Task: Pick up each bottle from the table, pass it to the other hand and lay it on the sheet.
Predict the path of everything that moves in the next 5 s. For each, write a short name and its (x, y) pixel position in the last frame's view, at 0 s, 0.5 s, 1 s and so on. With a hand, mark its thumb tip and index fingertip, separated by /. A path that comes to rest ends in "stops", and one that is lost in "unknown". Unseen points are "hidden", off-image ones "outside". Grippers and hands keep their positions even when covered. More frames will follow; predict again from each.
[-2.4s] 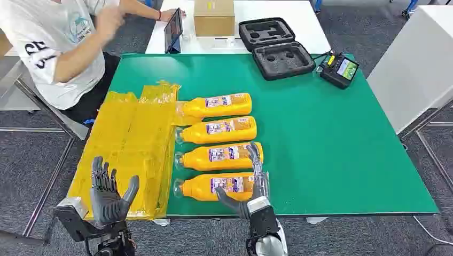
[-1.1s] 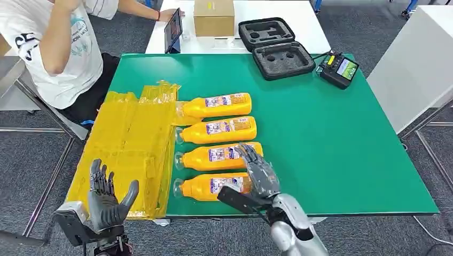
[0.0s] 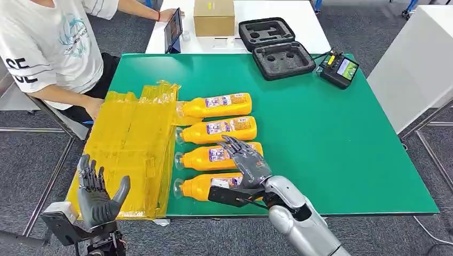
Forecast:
orange detergent bottle: (223, 187) (223, 187) (223, 187) (223, 187) (223, 187) (223, 186) (222, 185) (221, 184) (214, 188) (200, 167) (205, 144)
left robot hand: (127, 178)/(86, 156) (122, 178)/(79, 157) (115, 185)/(71, 165) (113, 185)/(69, 165) (112, 183)/(68, 163) (112, 181)/(68, 161) (111, 179)/(67, 160) (110, 177)/(65, 159) (105, 175)/(60, 157) (108, 172)/(67, 154) (126, 175)/(89, 153)
right robot hand: (221, 182)/(219, 144) (222, 185)/(220, 146) (231, 216)/(226, 180) (232, 211)/(229, 172) (233, 207)/(231, 168) (234, 203)/(233, 166) (236, 201)/(233, 167) (236, 199)/(230, 171) (231, 201)/(223, 174) (220, 188)/(218, 153) (215, 174)/(226, 137)

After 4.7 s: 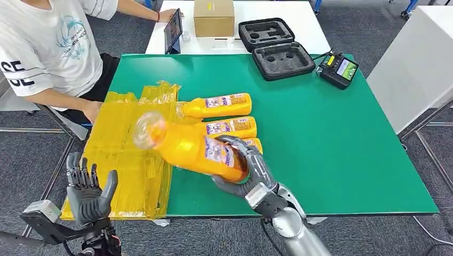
orange detergent bottle: (195, 150) (212, 140) (196, 150) (179, 160) (167, 165) (159, 174) (157, 175) (156, 175) (143, 172) (126, 162) (122, 138)
left robot hand: (113, 171)/(74, 153) (134, 178)/(100, 153) (148, 179)/(115, 153) (161, 180)/(130, 153) (166, 180)/(137, 153) (170, 182)/(146, 150) (170, 177)/(151, 146) (168, 174)/(152, 146) (157, 170)/(136, 143) (143, 161)/(122, 134) (149, 146)/(146, 116)
right robot hand: (214, 178)/(218, 138) (216, 170)/(231, 136) (205, 178)/(216, 144) (194, 186)/(201, 153) (185, 191)/(190, 157) (179, 202)/(179, 168) (175, 204)/(175, 169) (173, 207)/(173, 168) (183, 201)/(185, 151) (194, 192)/(200, 130) (175, 203)/(190, 136)

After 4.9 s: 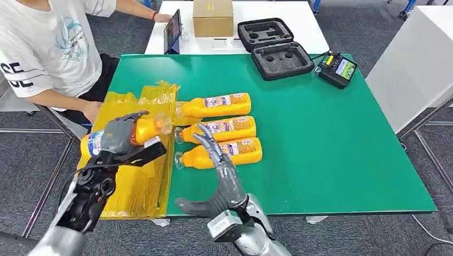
orange detergent bottle: (124, 136) (113, 148) (112, 152) stops
left robot hand: (150, 144)/(147, 112) (145, 156)/(144, 131) (144, 160)/(142, 134) (145, 159)/(145, 128) (138, 133)/(122, 115) (90, 119)/(36, 99) (80, 119)/(17, 99) (93, 121)/(36, 100) (101, 122)/(46, 101) (106, 120)/(54, 99) (108, 121)/(58, 102)
right robot hand: (178, 202)/(195, 134) (161, 204)/(171, 140) (159, 203)/(168, 140) (159, 204)/(166, 142) (171, 198)/(175, 143) (220, 176)/(215, 136) (241, 173)/(240, 136) (238, 169)/(239, 135) (235, 167)/(236, 136) (231, 168)/(228, 141) (229, 170)/(225, 143)

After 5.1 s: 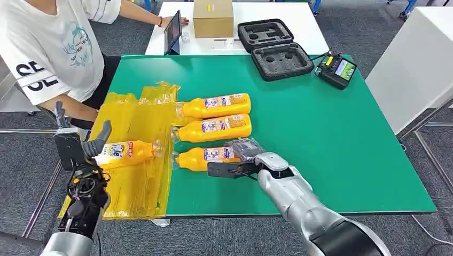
orange detergent bottle: (115, 154) (115, 154) (115, 154) (115, 154) (115, 154) (115, 154) (115, 154) (115, 154) (115, 154) (115, 148) (124, 109)
orange detergent bottle: (216, 158) (205, 136) (199, 122) (202, 121) (199, 126) (188, 137) (164, 149) (163, 152) (165, 155) (163, 154) (141, 145)
left robot hand: (108, 122)/(59, 103) (108, 131)/(62, 114) (120, 143)/(83, 123) (152, 159)/(130, 126) (177, 171)/(162, 133) (193, 176)/(178, 137) (189, 168)/(177, 126) (181, 162)/(170, 124) (179, 159)/(170, 127) (176, 154)/(166, 126) (158, 144)/(138, 119)
right robot hand: (229, 170)/(224, 144) (216, 158)/(220, 128) (208, 152)/(218, 119) (207, 153)/(221, 120) (202, 159)/(217, 126) (193, 169)/(205, 136) (179, 183)/(186, 147) (176, 185)/(184, 151) (177, 188)/(186, 154) (176, 185)/(187, 143) (194, 167)/(215, 113)
human hand on the left: (105, 112)/(105, 125) (105, 111)/(105, 124) (105, 110)/(105, 123) (105, 109)/(105, 123) (105, 109)/(105, 122) (105, 109)/(105, 122) (105, 109)/(105, 122) (106, 108)/(105, 122) (107, 105)/(105, 118) (101, 122)/(97, 142) (108, 99)/(104, 118)

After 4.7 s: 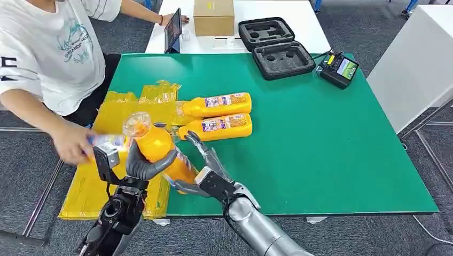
orange detergent bottle: (115, 144) (130, 86) stops
orange detergent bottle: (161, 153) (127, 140) (115, 131) (110, 139) (109, 151) (111, 153) (113, 153) (113, 153) (113, 153) (118, 137) (129, 107)
orange detergent bottle: (214, 128) (214, 128) (214, 128) (228, 189) (225, 190) stops
orange detergent bottle: (215, 105) (215, 105) (215, 105) (215, 146) (218, 158) (218, 158) (219, 158) (219, 158) (218, 155) stops
left robot hand: (175, 152)/(163, 124) (147, 139)/(122, 115) (142, 144)/(134, 107) (139, 149)/(136, 119) (139, 156)/(134, 132) (145, 156)/(138, 129) (148, 144)/(138, 121) (121, 122)/(91, 105) (69, 120)/(16, 105) (47, 128)/(0, 124) (45, 131)/(0, 135)
right robot hand: (175, 183)/(187, 134) (207, 156)/(234, 99) (212, 153)/(264, 91) (200, 163)/(247, 93) (194, 166)/(236, 95) (194, 166)/(235, 96) (194, 166)/(235, 96) (203, 175)/(224, 117) (227, 199)/(218, 156) (245, 209)/(238, 169) (249, 205)/(246, 170)
human hand on the left: (97, 134)/(92, 159) (116, 76)/(112, 90) (212, 104)/(208, 118) (236, 185)/(222, 200) (228, 186)/(221, 206) (163, 113)/(163, 127) (144, 91)/(150, 102) (187, 137)/(187, 150) (188, 145)/(179, 160) (145, 120)/(141, 134) (120, 95)/(120, 107)
human hand on the right: (173, 23)/(189, 19) (173, 23)/(189, 19) (149, 29)/(160, 23) (206, 139)/(220, 138) (209, 148)/(226, 144) (161, 103)/(174, 100) (121, 53)/(130, 56) (114, 21)/(121, 29) (129, 26)/(136, 31) (123, 30)/(130, 36) (113, 32)/(120, 39)

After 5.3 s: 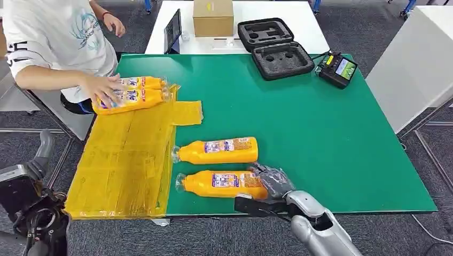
orange detergent bottle: (225, 184) (220, 183) (202, 173) (185, 163) (205, 141) (225, 120) (194, 129) (169, 145) (163, 152) (165, 154) (168, 153)
left robot hand: (45, 132)/(0, 136) (47, 134)/(0, 137) (78, 145)/(38, 136) (109, 157)/(76, 135) (131, 162)/(109, 132) (153, 167)/(142, 130) (172, 168)/(165, 127) (172, 168)/(160, 131) (169, 160)/(157, 125) (169, 155)/(161, 123) (173, 154)/(167, 123)
right robot hand: (251, 202)/(248, 168) (248, 198)/(242, 168) (230, 196)/(228, 162) (212, 194)/(214, 156) (217, 179)/(231, 148) (223, 164)/(247, 140) (201, 172)/(223, 145) (182, 188)/(198, 156) (181, 193)/(196, 161) (182, 194)/(197, 162) (182, 192)/(200, 162)
human hand on the left: (120, 76)/(126, 88) outside outside (110, 0)/(115, 7) (126, 15)/(130, 24) (143, 31)/(146, 41) (148, 32)/(151, 42) stops
human hand on the right: (111, 30)/(118, 36) (111, 29)/(118, 34) (110, 39)/(116, 43) (110, 48)/(115, 52) outside outside outside outside outside outside outside

